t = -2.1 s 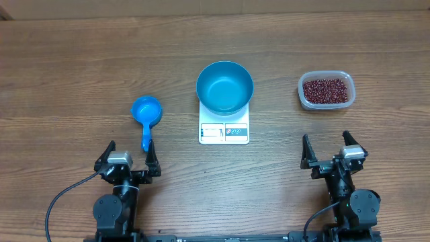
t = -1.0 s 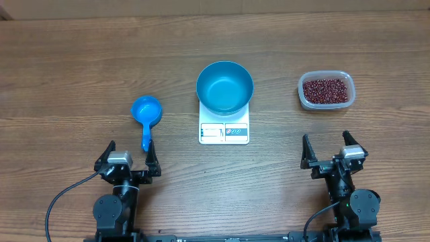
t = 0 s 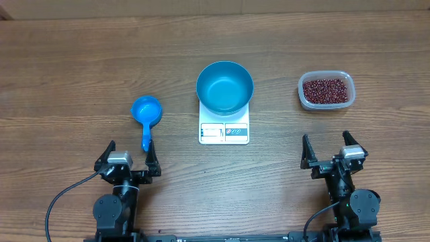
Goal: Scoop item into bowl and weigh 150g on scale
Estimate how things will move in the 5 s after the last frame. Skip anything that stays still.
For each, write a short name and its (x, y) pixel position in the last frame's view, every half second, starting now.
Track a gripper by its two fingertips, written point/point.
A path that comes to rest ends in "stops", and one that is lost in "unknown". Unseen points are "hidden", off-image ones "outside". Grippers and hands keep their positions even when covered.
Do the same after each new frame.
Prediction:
robot's left gripper: (116, 142)/(151, 141) (116, 142)/(151, 141) (116, 142)/(151, 141) (115, 142)/(150, 141) (114, 142)/(150, 141) (113, 141)/(149, 140) (92, 142)/(134, 139) (89, 122)/(132, 120) (112, 114)/(147, 115) (116, 119)/(148, 119) (114, 117)/(145, 116)

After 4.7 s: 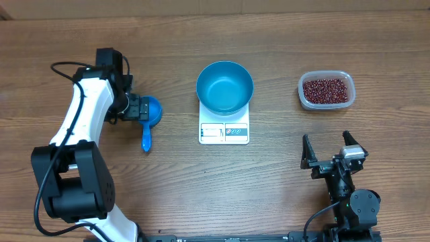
blue measuring scoop: (146, 117) (146, 117) (146, 117) (146, 117) (146, 117) (146, 116) (147, 109) (149, 93) (151, 78) (189, 86) (220, 92)
robot's left gripper: (113, 118)/(145, 117) (114, 115)/(145, 113) (115, 110)/(146, 106) (121, 116)/(150, 112) (121, 115)/(150, 111) (135, 112)/(136, 112) (140, 117)/(140, 117) (134, 92)/(134, 92) (140, 80)/(140, 80) (168, 89)/(168, 89) (208, 101)/(208, 101)

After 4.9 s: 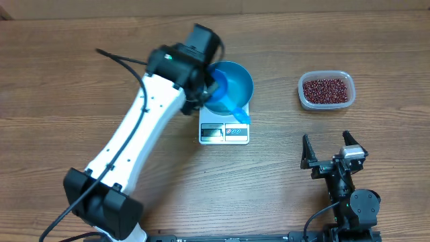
blue measuring scoop: (218, 92) (227, 93) (236, 93) (245, 94) (244, 94) (244, 94) (244, 92) (247, 90) (249, 86) (253, 85) (258, 85)
robot's left gripper: (202, 99)/(202, 99) (213, 103)/(213, 103) (214, 96)/(214, 95) (223, 100)/(223, 100) (223, 100)/(223, 99) (223, 100)/(223, 99) (223, 99)/(223, 99) (228, 97)/(228, 97) (229, 97)/(229, 97) (240, 95)/(240, 95) (244, 94)/(244, 94)
robot's right gripper: (306, 136)/(343, 132) (306, 136)/(343, 132) (306, 136)/(343, 132) (306, 136)/(343, 132) (301, 136)/(335, 127) (303, 121)/(336, 109) (277, 98)/(285, 87) (282, 84)/(283, 90) (286, 78)/(289, 90) (282, 78)/(286, 90) (280, 80)/(283, 87)

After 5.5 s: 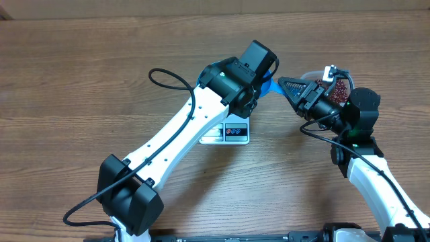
robot's left gripper: (250, 96)/(250, 96) (250, 96)/(250, 96) (250, 96)/(250, 96) (251, 97)/(251, 97) (251, 97)/(251, 97) (249, 103)/(254, 91) (240, 111)/(257, 80) (192, 84)/(224, 61) (156, 91)/(195, 84) (172, 95)/(172, 95) (188, 102)/(189, 102)

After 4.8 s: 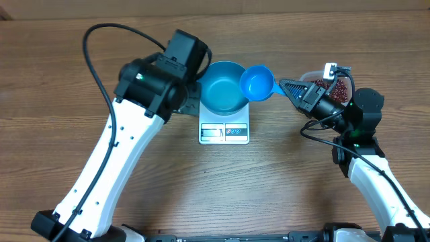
blue measuring scoop: (264, 85) (281, 87) (335, 90) (351, 98) (351, 101) (350, 103) (349, 104) (347, 104) (345, 106) stops
robot's left gripper: (180, 99)/(180, 99) (192, 104)/(193, 104) (198, 99)/(198, 99) (212, 94)/(212, 95) (234, 121)/(234, 122) (230, 131)/(230, 131) stops
robot's right gripper: (282, 82)/(282, 82) (300, 86)/(300, 86) (345, 86)/(345, 86) (358, 94)/(358, 94) (357, 96)/(357, 96) (357, 97)/(357, 97) (354, 98)/(354, 98) (353, 98)/(353, 98) stops

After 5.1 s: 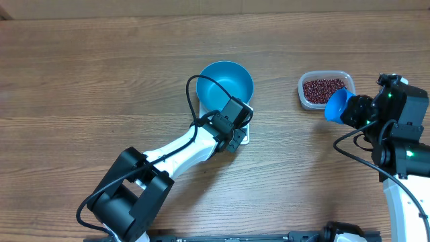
robot's left gripper: (230, 131)/(230, 132) (230, 130)/(230, 130) (229, 129)/(229, 129) (229, 129)/(229, 129) (228, 130)/(229, 130) (228, 130)/(229, 130) (228, 130)/(228, 130) (229, 130)/(229, 130) (225, 134)/(225, 134) (211, 127)/(225, 135) (185, 118)/(219, 132)

